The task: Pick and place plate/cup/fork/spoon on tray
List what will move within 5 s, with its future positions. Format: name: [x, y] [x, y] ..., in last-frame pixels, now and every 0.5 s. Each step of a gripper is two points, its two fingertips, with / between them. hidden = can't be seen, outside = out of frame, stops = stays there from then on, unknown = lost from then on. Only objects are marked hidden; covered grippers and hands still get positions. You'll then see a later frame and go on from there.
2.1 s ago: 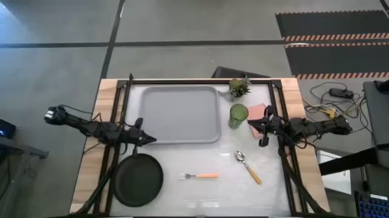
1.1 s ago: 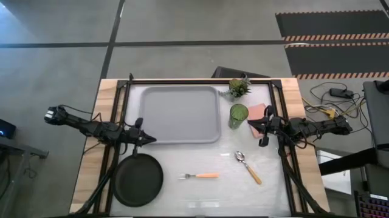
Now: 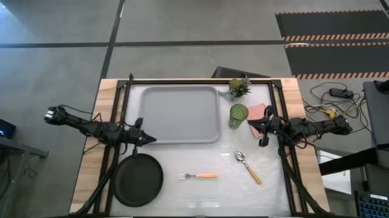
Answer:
robot's left gripper: [156, 141]/[156, 141] [157, 140]/[157, 140] [152, 132]/[152, 132] [144, 127]/[144, 127] [138, 127]/[138, 127] [135, 116]/[135, 116] [135, 114]/[135, 114] [136, 114]/[136, 114] [129, 110]/[129, 110] stops
robot's right gripper: [245, 124]/[245, 124] [245, 123]/[245, 123] [246, 122]/[246, 122] [247, 119]/[247, 119] [248, 111]/[248, 111] [244, 112]/[244, 112] [251, 114]/[251, 114] [244, 108]/[244, 108] [239, 100]/[239, 100] [243, 104]/[246, 100] [240, 107]/[242, 101]

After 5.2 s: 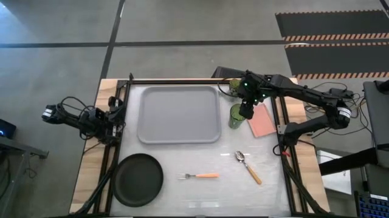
green glass cup: [238, 116] [237, 113] [235, 109] [227, 104] [216, 98] [206, 92] stops
robot's left gripper: [128, 109]/[128, 109] [128, 109]/[128, 109] [128, 109]/[128, 109] [128, 109]/[128, 109] [128, 109]/[128, 109] [128, 109]/[128, 109] [128, 109]/[128, 109] [128, 109]/[128, 109] [128, 109]/[128, 109] [132, 111]/[132, 111] [136, 113]/[136, 113]
robot's right gripper: [240, 108]/[241, 102] [239, 109]/[240, 106] [240, 101]/[240, 101] [228, 95]/[228, 95] [209, 84]/[209, 84] [208, 79]/[208, 79] [208, 80]/[208, 80] [206, 79]/[208, 76] [207, 82]/[209, 77] [213, 114]/[213, 109] [226, 127]/[226, 123]

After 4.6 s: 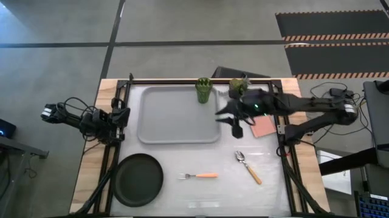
robot's left gripper: [132, 111]/[132, 111] [139, 115]/[139, 115] [149, 118]/[149, 118] [180, 129]/[180, 129] [181, 157]/[181, 157] [167, 188]/[167, 188] [159, 196]/[159, 196] [160, 195]/[160, 195] [161, 197]/[162, 197] [157, 192]/[162, 196] [155, 189]/[160, 193]
robot's right gripper: [216, 119]/[216, 114] [228, 127]/[227, 124] [234, 127]/[234, 124] [237, 131]/[237, 128] stops

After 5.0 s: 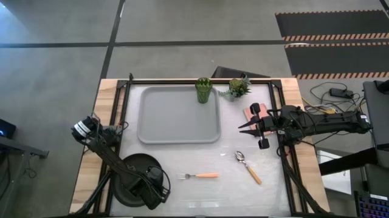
black round plate: [138, 180] [138, 180] [149, 180] [168, 178] [179, 164] [175, 133] [168, 115] [164, 112] stops
robot's left gripper: [155, 189]/[160, 193] [158, 191]/[160, 192] [164, 199]/[165, 199] [175, 200]/[175, 200] [183, 189]/[183, 189] [181, 151]/[181, 151] [176, 125]/[176, 125] stops

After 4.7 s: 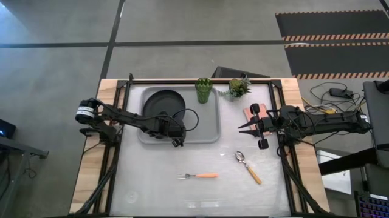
spoon with wooden handle: [248, 167] [248, 167] [248, 167] [248, 167] [248, 167] [248, 167] [248, 167] [248, 167] [248, 167] [244, 164] [227, 148]
robot's left gripper: [176, 127]/[176, 127] [176, 127]/[177, 128] [177, 126]/[179, 129] [185, 123]/[186, 126] [175, 119]/[176, 123] [168, 116]/[169, 119] [164, 113]/[165, 117] stops
robot's right gripper: [239, 131]/[238, 129] [239, 131]/[238, 129] [239, 131]/[238, 129] [238, 130]/[238, 128] [237, 141]/[237, 139] [252, 152]/[253, 151] [251, 161]/[252, 159] [249, 167]/[253, 162] [245, 171]/[248, 166] [244, 167]/[244, 166] [224, 146]/[225, 146]

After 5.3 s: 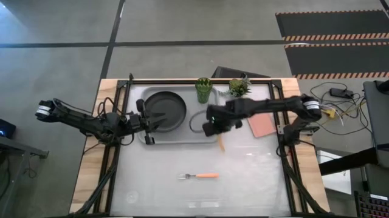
spoon with wooden handle: [218, 134] [208, 124] [208, 122] [208, 121] stops
robot's right gripper: [215, 133]/[216, 133] [207, 123]/[208, 123] [205, 119]/[206, 119] [207, 120]/[208, 120] [208, 117]/[209, 117] [206, 117]/[211, 117] [205, 119]/[208, 117] [201, 123]/[201, 123] [207, 126]/[207, 126] [202, 126]/[202, 126] [200, 160]/[200, 160]

